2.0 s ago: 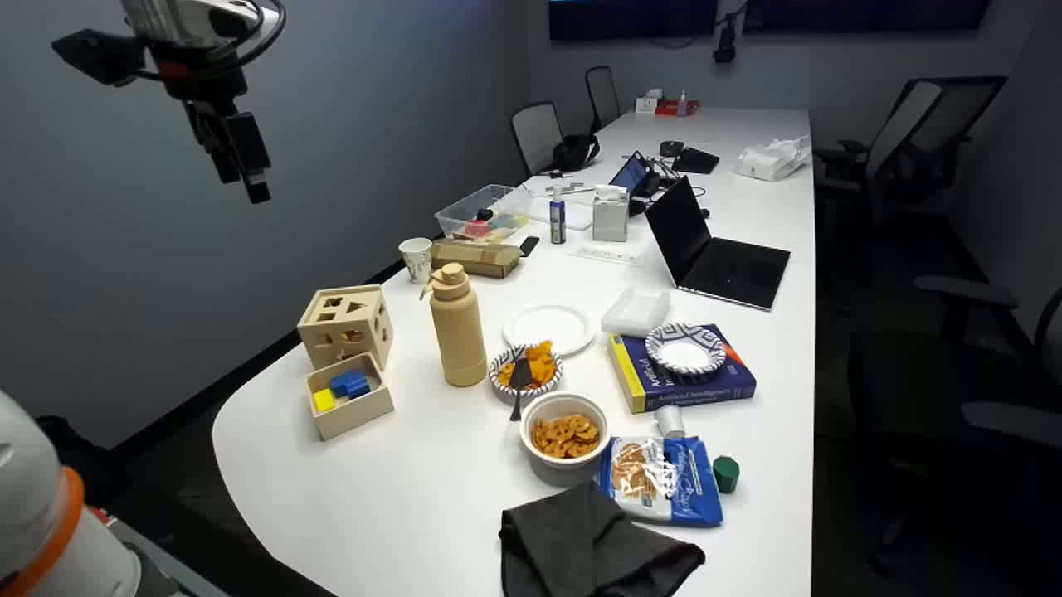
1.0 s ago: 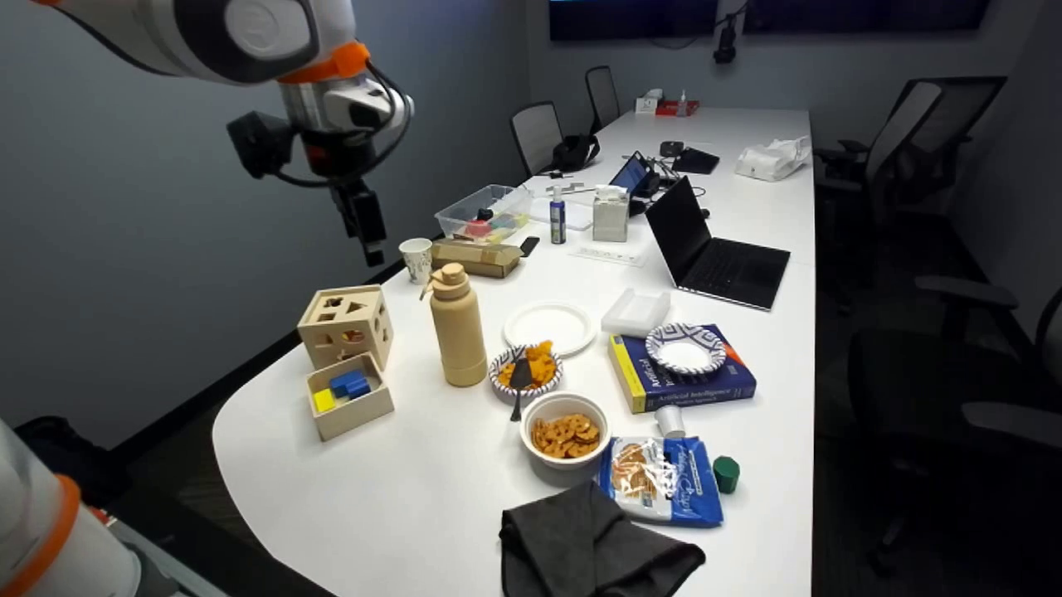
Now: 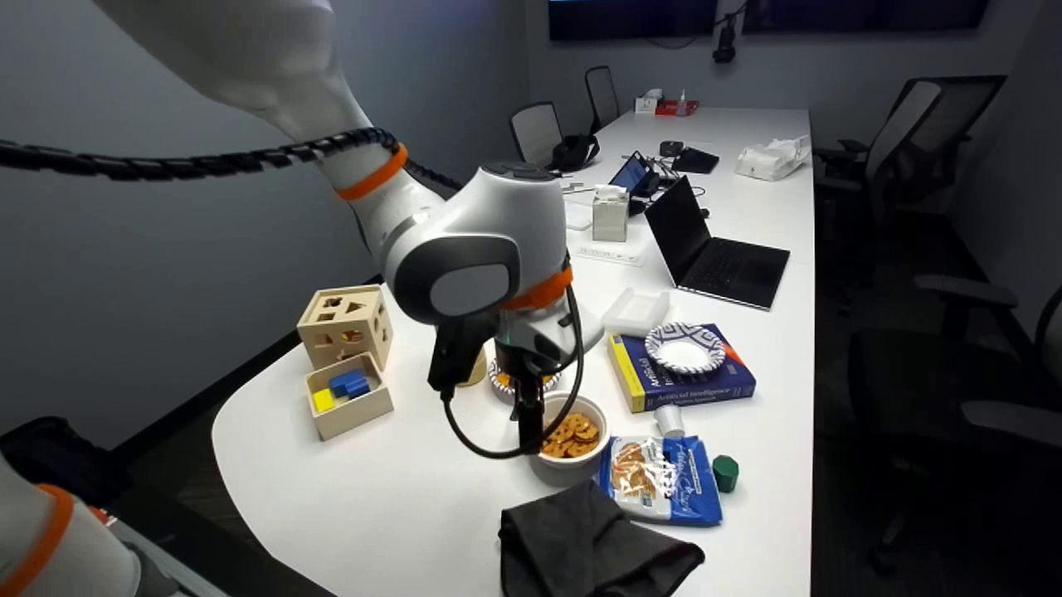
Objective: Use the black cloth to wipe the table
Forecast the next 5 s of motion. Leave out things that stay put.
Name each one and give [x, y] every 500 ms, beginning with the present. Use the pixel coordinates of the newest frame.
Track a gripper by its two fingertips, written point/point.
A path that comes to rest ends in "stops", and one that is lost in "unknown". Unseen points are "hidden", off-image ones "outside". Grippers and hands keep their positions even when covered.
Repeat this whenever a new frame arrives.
black cloth: [584, 552] [584, 552] [584, 552] [590, 555] [580, 550] [537, 528] [475, 496] [437, 464] [413, 459] [390, 489] [414, 505]
gripper: [533, 452]/[529, 401] [534, 507]/[542, 454] [564, 542]/[575, 487] [580, 549]/[586, 520] [578, 531]/[579, 527] [530, 523]/[530, 519] [462, 481]/[462, 477] [434, 444]/[433, 442] [402, 431]/[401, 428] [374, 460]/[372, 457] [406, 491]/[406, 487]

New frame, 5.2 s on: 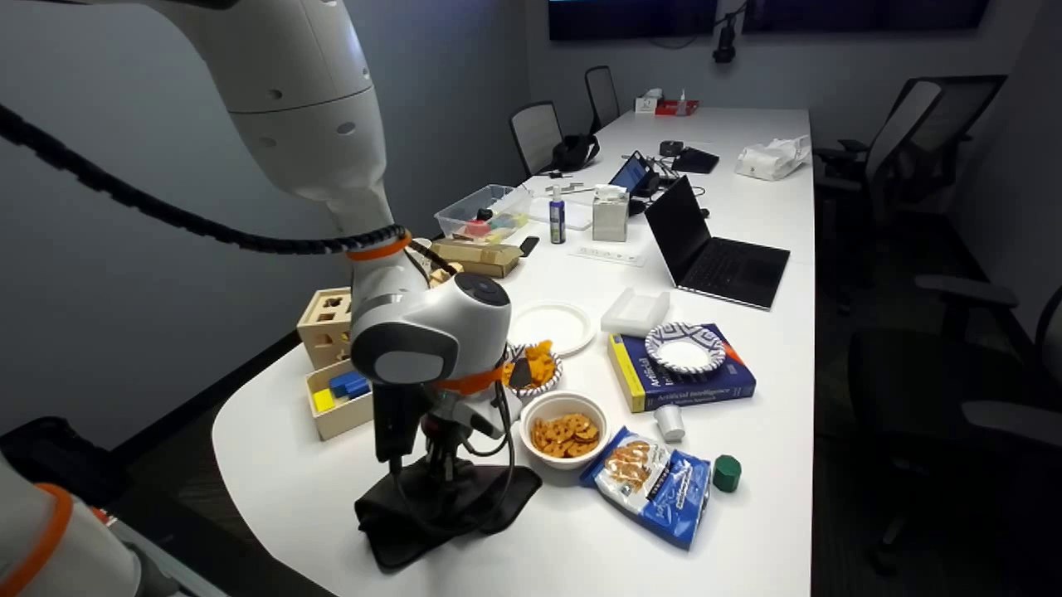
black cloth: [440, 507] [448, 467] [400, 438] [363, 453] [363, 499] [381, 526] [375, 510] [368, 495] [388, 493] [423, 481] [425, 459]
gripper: [432, 485]/[431, 481] [442, 446]/[442, 443] [394, 411]/[393, 408] [349, 428]/[348, 425] [355, 487]/[355, 483] [388, 504]/[389, 500] [379, 466]/[379, 462] [354, 456]/[354, 453] [386, 488]/[387, 485] [432, 478]/[432, 474] [421, 433]/[420, 430]

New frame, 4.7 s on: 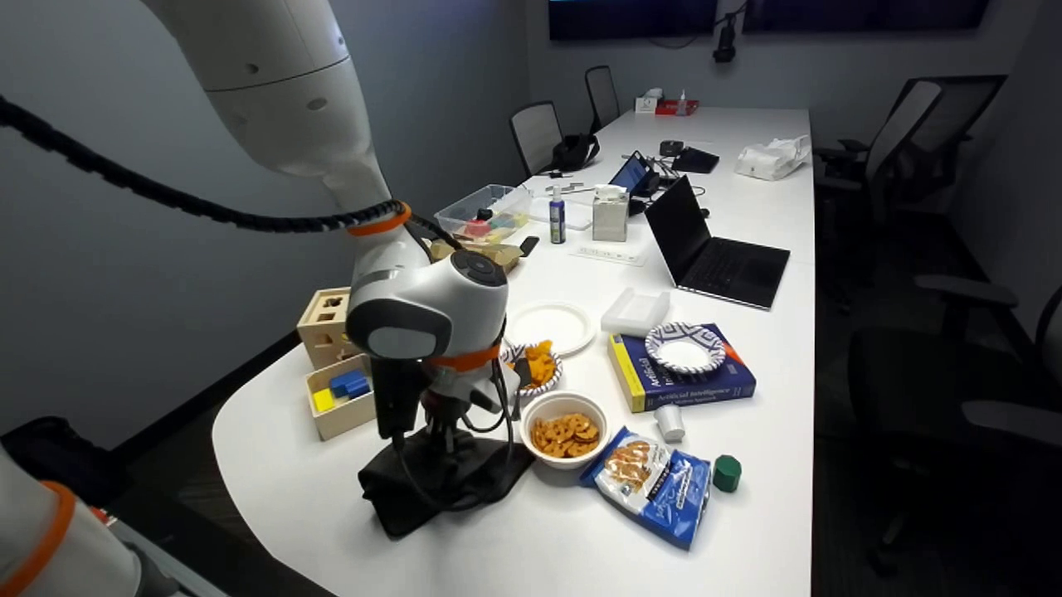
black cloth: [440, 476] [418, 456] [428, 479] [453, 488] [454, 457] [450, 454] [455, 479] [481, 514] [468, 526] [423, 532] [420, 466]
gripper: [433, 455]/[432, 452] [414, 431]/[413, 428] [416, 465]/[416, 462] [462, 474]/[463, 471] [463, 427]/[463, 424] [444, 446]/[445, 443] [449, 463]/[451, 460] [479, 493]/[481, 490] [471, 503]/[473, 500] [416, 516]/[417, 512] [413, 447]/[413, 444]

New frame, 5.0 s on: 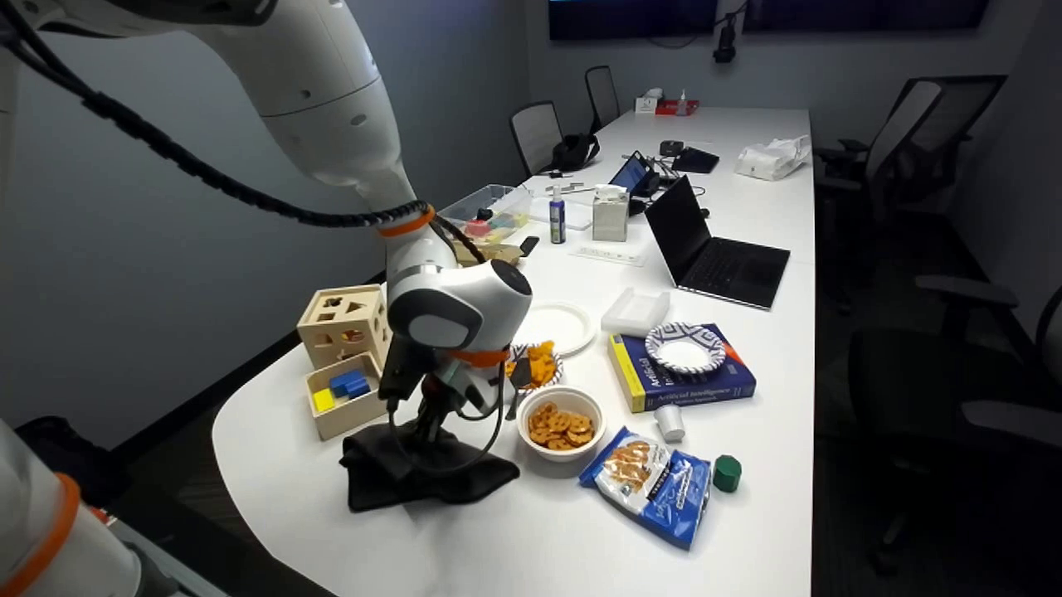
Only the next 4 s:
black cloth: [420, 466] [435, 419] [437, 447] [449, 481] [483, 513] [534, 534] [566, 548] [574, 553] [581, 554]
gripper: [413, 447]/[413, 444] [431, 401]/[431, 398] [443, 425]/[443, 422] [428, 465]/[429, 461] [467, 482]/[468, 478] [513, 485]/[515, 482] [552, 507]/[554, 504] [556, 516]/[561, 511] [535, 518]/[571, 489]

